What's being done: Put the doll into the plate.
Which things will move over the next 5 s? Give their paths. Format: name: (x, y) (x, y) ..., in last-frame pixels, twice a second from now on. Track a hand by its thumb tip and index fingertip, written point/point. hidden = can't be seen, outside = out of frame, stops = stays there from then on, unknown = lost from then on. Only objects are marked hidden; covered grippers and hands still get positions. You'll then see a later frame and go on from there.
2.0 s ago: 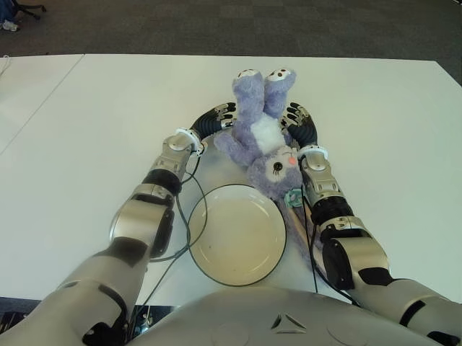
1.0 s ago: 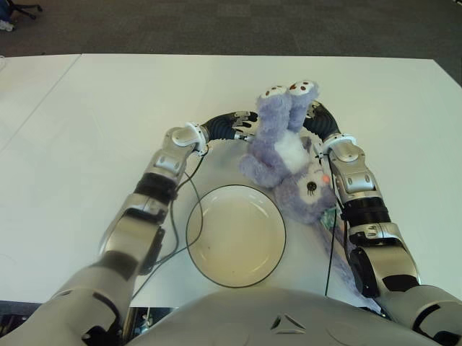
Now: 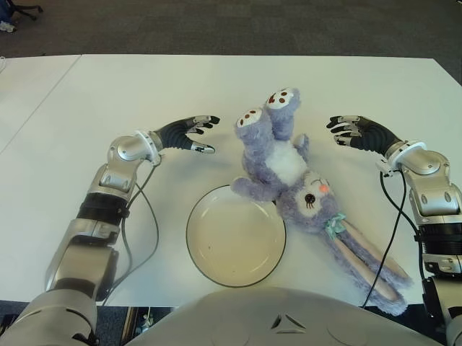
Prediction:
purple plush rabbit doll: (295, 179) (295, 179) (295, 179) (295, 179) (295, 180) (295, 181) (296, 177) (296, 172) (297, 164) (294, 156) (293, 150)
cream plate with dark rim: (237, 236) (237, 236) (237, 236) (237, 236) (237, 236) (237, 236) (237, 236) (237, 236) (236, 236) (242, 237) (246, 237)
left robot hand: (215, 151)/(220, 119) (202, 155)/(207, 125) (208, 163)/(217, 128) (214, 172)/(226, 136) (220, 182)/(236, 147) (225, 191)/(245, 158) (240, 184)/(253, 152) (256, 173)/(261, 142) (270, 165)/(273, 132) (269, 159)/(274, 127) (269, 153)/(265, 126)
right robot hand: (334, 138)/(326, 126) (331, 150)/(334, 118) (331, 161)/(330, 129) (332, 175)/(328, 143) (332, 191)/(326, 158) (332, 207)/(324, 174) (327, 212)/(321, 176) (320, 215)/(319, 175) (310, 212)/(317, 172) (303, 203)/(314, 168) (308, 194)/(312, 162)

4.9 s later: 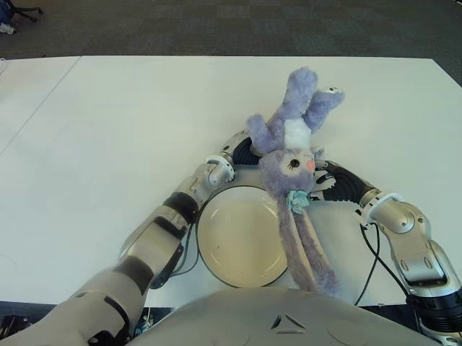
purple plush rabbit doll: (293, 151) (295, 144) (297, 139) (300, 140) (308, 129) (308, 127) (304, 131) (297, 133) (280, 170) (265, 196) (260, 201)
left robot hand: (269, 154)/(265, 127) (270, 150)/(265, 121) (270, 145)/(265, 116) (267, 140)/(268, 115) (271, 123)/(271, 97) (263, 127)/(262, 97) (253, 139)/(250, 108) (243, 139)/(243, 107) (232, 161)/(236, 133) (217, 178)/(224, 152) (211, 187)/(218, 161)
right robot hand: (308, 195)/(312, 163) (309, 187)/(315, 156) (312, 179)/(319, 150) (318, 171)/(327, 142) (332, 159)/(338, 127) (340, 155)/(340, 119) (346, 154)/(335, 117) (347, 150)/(334, 117) (343, 146)/(328, 131) (341, 143)/(324, 141) (331, 153)/(316, 150)

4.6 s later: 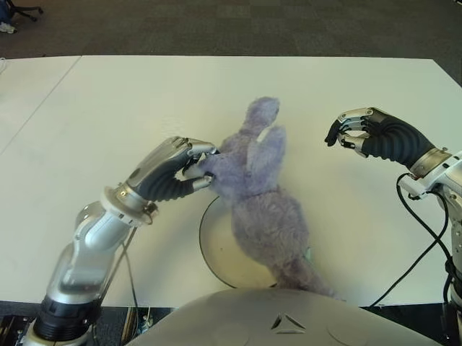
purple plush rabbit doll: (262, 195) (259, 202) (256, 210) (253, 218) (250, 218) (245, 218) (252, 214) (258, 211) stops
cream plate with dark rim: (250, 238) (250, 238) (250, 238) (250, 238) (251, 236) (256, 234) (260, 232) (264, 231) stops
left robot hand: (213, 179)/(219, 153) (211, 190)/(217, 163) (209, 200)/(215, 174) (206, 211)/(213, 185) (204, 214)/(211, 187) (202, 233)/(191, 177) (186, 214)/(185, 171) (169, 196)/(180, 166) (169, 171)/(180, 141) (181, 142)/(182, 104) (193, 112)/(185, 67)
right robot hand: (341, 143)/(326, 141) (328, 155)/(314, 152) (315, 168)/(302, 163) (301, 180)/(290, 174) (300, 184)/(290, 177) (301, 184)/(292, 177) (303, 184)/(293, 177) (305, 184)/(295, 177) (306, 173)/(297, 165) (306, 153)/(298, 145) (307, 133)/(300, 125)

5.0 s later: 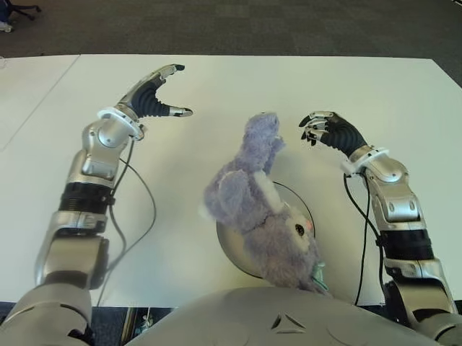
left robot hand: (193, 112)/(185, 67) (201, 113)/(188, 79) (210, 113)/(192, 90) (211, 111)/(190, 96) (205, 108)/(183, 94) (203, 108)/(179, 93) (201, 112)/(177, 98) (203, 114)/(175, 99) (204, 116)/(175, 99) stops
right robot hand: (307, 133)/(300, 125) (299, 122)/(301, 111) (291, 111)/(302, 98) (290, 108)/(305, 92) (297, 113)/(308, 95) (300, 112)/(308, 96) (299, 113)/(307, 101) (294, 118)/(311, 102) stops

